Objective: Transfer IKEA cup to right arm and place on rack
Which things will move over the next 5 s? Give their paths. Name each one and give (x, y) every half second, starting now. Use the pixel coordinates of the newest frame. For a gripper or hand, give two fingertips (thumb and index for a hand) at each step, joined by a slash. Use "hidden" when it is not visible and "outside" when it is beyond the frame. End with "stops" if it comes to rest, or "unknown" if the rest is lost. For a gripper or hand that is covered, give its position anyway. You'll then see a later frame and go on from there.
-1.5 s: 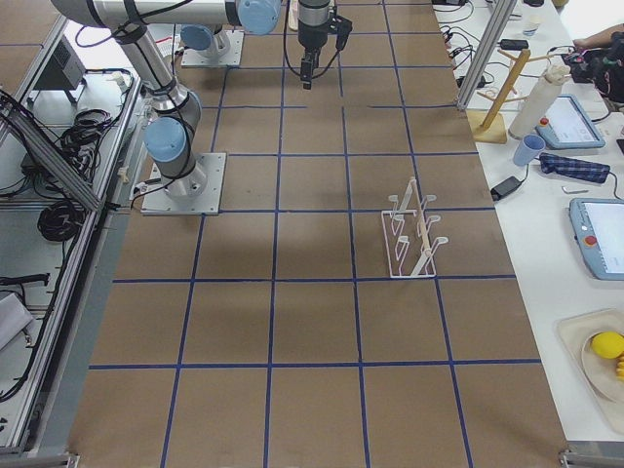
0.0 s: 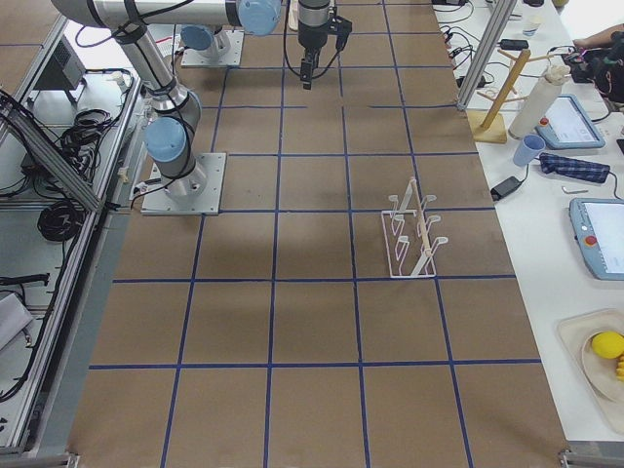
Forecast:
robot's left gripper: outside outside outside outside outside outside/(324, 3) (336, 6)/(323, 10) (334, 11)/(324, 13) (329, 13)/(328, 14) (328, 9)/(327, 9) outside
robot's right gripper: (314, 70)/(307, 89) (314, 70)/(307, 90) (313, 73)/(306, 92) (313, 73)/(306, 93) (314, 75)/(307, 94) (314, 76)/(306, 95) (311, 77)/(304, 96) (308, 76)/(300, 95) (308, 71)/(301, 92) (316, 39)/(310, 67) outside/(319, 30)

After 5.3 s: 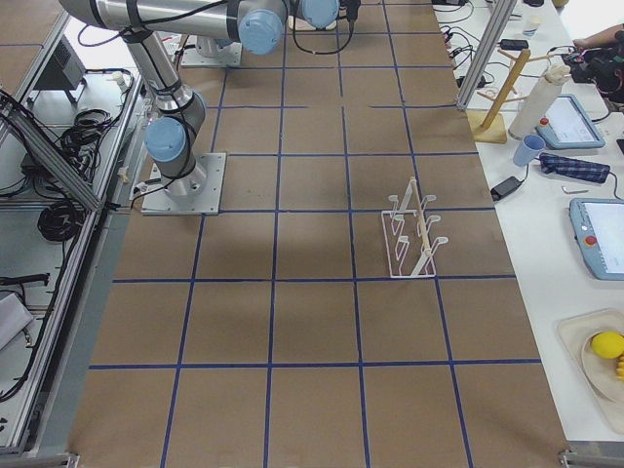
robot's left gripper: outside outside outside outside outside outside outside outside outside (324, 1)/outside outside
robot's right gripper: outside/(321, 17) outside/(318, 22) outside/(323, 15) outside/(323, 12) outside/(323, 8) outside/(322, 5) outside outside outside outside/(333, 4) (339, 16)/(335, 40)

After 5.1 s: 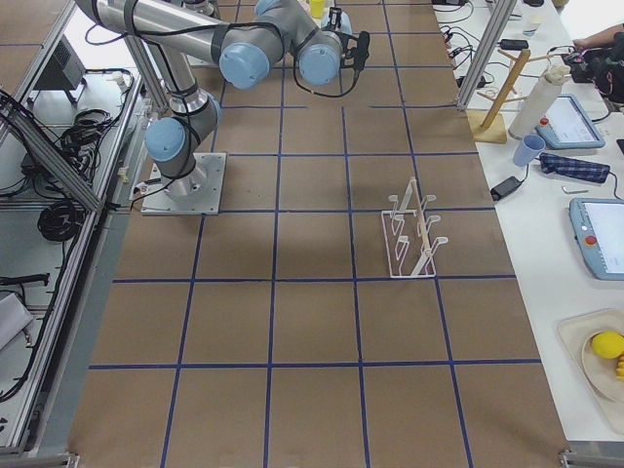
light blue cup: (336, 24) (344, 61) (352, 98) (362, 128) (375, 150) (388, 172) (394, 186) (394, 190) (394, 194) (393, 197) (392, 199)
human hand: (578, 47)/(573, 44) (588, 41)/(582, 39) (597, 34)/(590, 34) (602, 31)/(595, 31) outside outside outside outside outside (581, 51)/(575, 48) (582, 52)/(576, 48)
robot's right gripper: (335, 28)/(332, 52) (332, 64)/(335, 87) (344, 87)/(351, 108) (361, 124)/(367, 142) (383, 158)/(387, 176) (391, 171)/(395, 189) (391, 175)/(393, 194) (390, 179)/(391, 197) (391, 184)/(391, 202) (390, 186)/(390, 203) (389, 189)/(389, 206)

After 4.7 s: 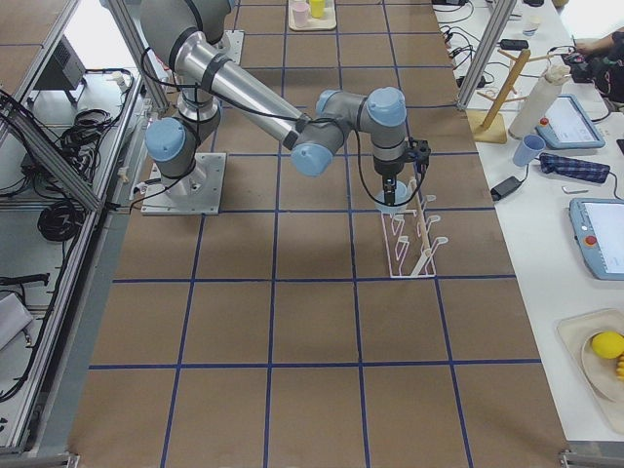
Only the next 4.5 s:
robot's right gripper: (390, 186)/(390, 204) (389, 190)/(389, 208) (390, 192)/(389, 209) (391, 191)/(389, 211) (393, 186)/(391, 209) (382, 157)/(379, 183) (357, 110)/(353, 133) (328, 67)/(326, 88) (316, 64)/(313, 84) (315, 60)/(312, 80)

